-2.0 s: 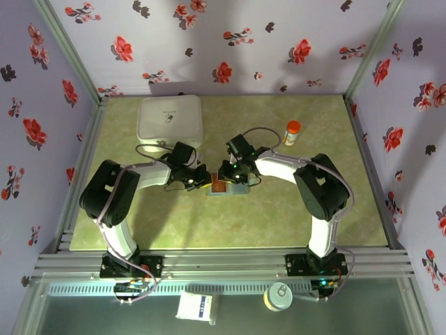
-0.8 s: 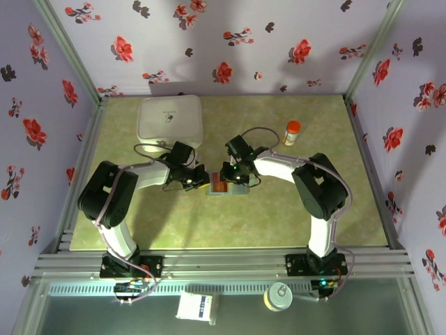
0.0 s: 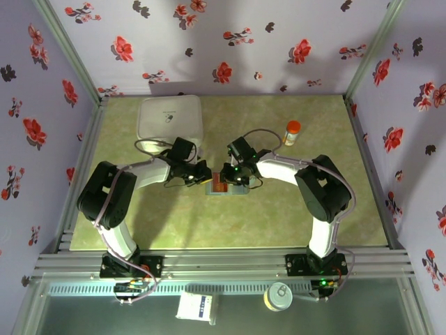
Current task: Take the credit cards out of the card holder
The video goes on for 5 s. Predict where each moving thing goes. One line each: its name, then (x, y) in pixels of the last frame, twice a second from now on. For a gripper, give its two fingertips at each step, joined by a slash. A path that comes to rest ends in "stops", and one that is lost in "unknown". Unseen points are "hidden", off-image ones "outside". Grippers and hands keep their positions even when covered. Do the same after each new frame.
red credit card: (220, 182) (220, 182) (220, 182) (221, 182) (221, 182) (221, 182) (220, 182) (221, 181) (224, 181) (233, 175) (244, 167)
robot's right gripper: (222, 181)/(226, 182) (224, 182)/(228, 183) (224, 181)/(229, 182) (227, 178)/(231, 180) (226, 178)/(230, 180) (224, 177)/(227, 179) (223, 178)/(225, 179) (224, 180)/(226, 181) (229, 178)/(230, 179) (236, 175)/(237, 175) (245, 163)/(246, 163)

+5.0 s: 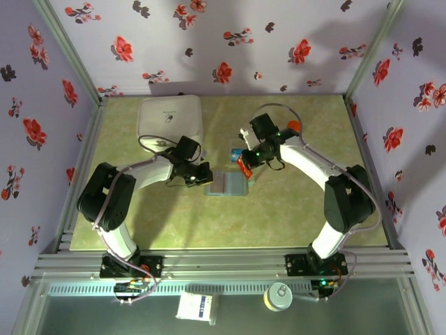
red credit card: (244, 167) (244, 153) (245, 139) (244, 137) (244, 139) (244, 140) (243, 139) (242, 137) (242, 137) (244, 143) (242, 146)
robot's left gripper: (212, 181)/(212, 181) (207, 177)/(207, 177) (205, 177)/(206, 177) (204, 178)/(204, 178) stops
robot's right gripper: (245, 163)/(246, 163) (243, 149)/(243, 149) (244, 134)/(244, 133) (241, 141)/(241, 141) (242, 140)/(242, 140) (243, 137)/(243, 137) (243, 139)/(243, 138) (241, 135)/(241, 134) (241, 135)/(241, 134) (243, 141)/(243, 141) (241, 146)/(241, 145)

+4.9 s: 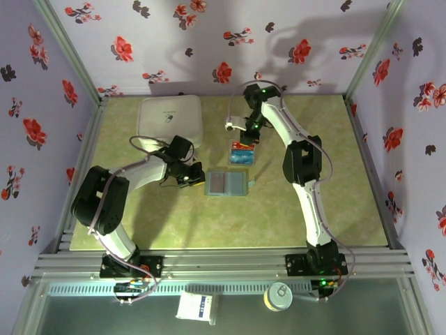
robot's left gripper: (204, 181)/(204, 181) (204, 180)/(204, 180) (204, 180)/(205, 180) (204, 180)/(205, 180) (205, 180)/(205, 180) (206, 183)/(206, 182) (207, 188)/(208, 188) (208, 189)/(208, 189) (207, 180)/(207, 180) (207, 183)/(208, 183) (206, 186)/(206, 186)
robot's right gripper: (242, 145)/(242, 144) (242, 142)/(242, 140) (244, 134)/(245, 131) (244, 139)/(245, 135) (245, 133)/(247, 128) (234, 142)/(240, 137) (228, 163)/(233, 163) (223, 168)/(228, 168) (220, 174)/(225, 175) (218, 178)/(223, 180) (217, 181)/(221, 183)

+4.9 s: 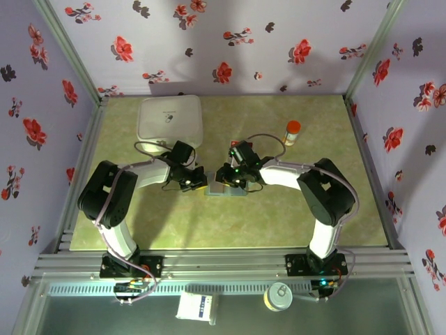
robot's left gripper: (207, 185)/(207, 185) (206, 187)/(206, 186) (206, 187)/(206, 187) (206, 187)/(206, 187) (205, 185)/(205, 185) (209, 176)/(211, 176) (211, 180)/(216, 178) stops
robot's right gripper: (217, 180)/(221, 182) (217, 182)/(221, 183) (221, 183)/(224, 184) (222, 182)/(226, 183) (224, 184)/(226, 184) (225, 183)/(227, 184) stops

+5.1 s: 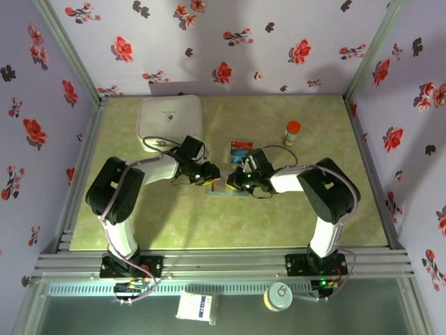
robot's left gripper: (213, 181)/(219, 178) (214, 180)/(220, 177) (218, 177)/(222, 176) (226, 173)/(231, 171) (235, 182)/(238, 181) (234, 173)/(241, 171) (216, 184)/(223, 182) (212, 187)/(219, 185) (209, 187)/(216, 185) (208, 179)/(210, 178) (208, 182)/(209, 182)
robot's right gripper: (227, 183)/(228, 183) (228, 183)/(228, 183) (227, 182)/(228, 183) (240, 175)/(244, 177) (253, 178)/(258, 180) (254, 182)/(260, 184) (251, 185)/(257, 187) (247, 181)/(252, 182) (243, 178)/(248, 179) (226, 175)/(231, 176) (221, 179)/(225, 181)

